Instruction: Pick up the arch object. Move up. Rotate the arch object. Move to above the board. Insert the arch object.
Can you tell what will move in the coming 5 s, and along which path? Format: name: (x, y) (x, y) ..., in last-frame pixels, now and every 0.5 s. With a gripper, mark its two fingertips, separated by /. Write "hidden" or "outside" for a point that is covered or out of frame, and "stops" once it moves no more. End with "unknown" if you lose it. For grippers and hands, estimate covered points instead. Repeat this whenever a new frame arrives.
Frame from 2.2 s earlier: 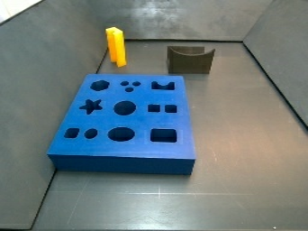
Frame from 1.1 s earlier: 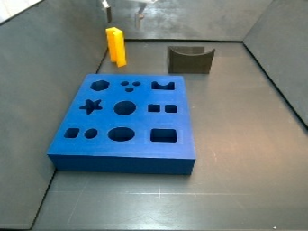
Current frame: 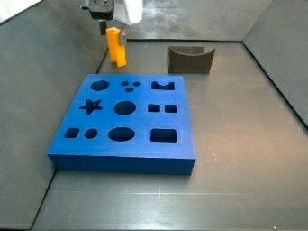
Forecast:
yellow arch block: (116, 47) (114, 45) (115, 43) (115, 39) (113, 27) (118, 16) (122, 7) (121, 1) stops
gripper: (123, 45)/(106, 36) (118, 45)/(110, 40) (119, 42)/(112, 38) (119, 39)/(112, 35) (118, 27)/(110, 24) (124, 14)/(115, 11) outside outside outside outside outside

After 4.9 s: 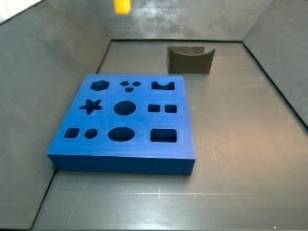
yellow arch block: (121, 0) (121, 0) (121, 0) (120, 0) (119, 0) (119, 3) (120, 13) (122, 25) (123, 38) (126, 48) (128, 52)
gripper: outside outside outside outside outside outside (114, 8)/(129, 8) (116, 24)/(130, 24) (118, 36)/(131, 36) (111, 40)/(141, 40) (108, 25)/(140, 25)

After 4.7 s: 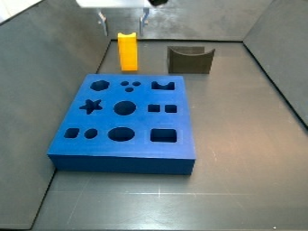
gripper: (110, 34)/(141, 34) (108, 26)/(139, 24) (109, 29)/(137, 23) (112, 30)/(134, 22) (117, 31)/(130, 21) (122, 32)/(125, 21) (128, 32)/(120, 21) (133, 31)/(115, 22) (137, 29)/(111, 23) (139, 27)/(109, 25) (139, 28)/(108, 27)

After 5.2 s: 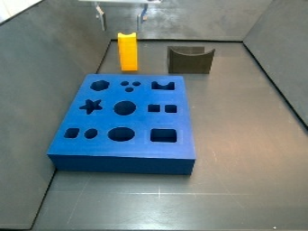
yellow arch block: (128, 52) (128, 52) (129, 49) (132, 38) (135, 26) (139, 12) (141, 0) hidden hidden hidden hidden
gripper: (139, 32)/(108, 31) (139, 44)/(110, 43) (134, 52)/(117, 51) (138, 44)/(124, 43) (143, 29)/(129, 28) (149, 8)/(133, 7) outside outside outside outside outside

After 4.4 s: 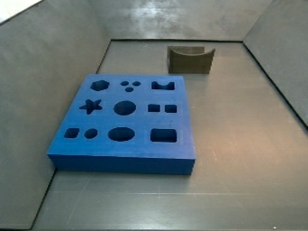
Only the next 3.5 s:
yellow arch block: hidden hidden (163, 6) (172, 25) (180, 50) (181, 59) (169, 64) (167, 63)
gripper: outside outside outside (185, 25)/(163, 24) (191, 52)/(172, 52) (194, 61)/(175, 60) (179, 66)/(161, 64) (177, 66)/(159, 65)

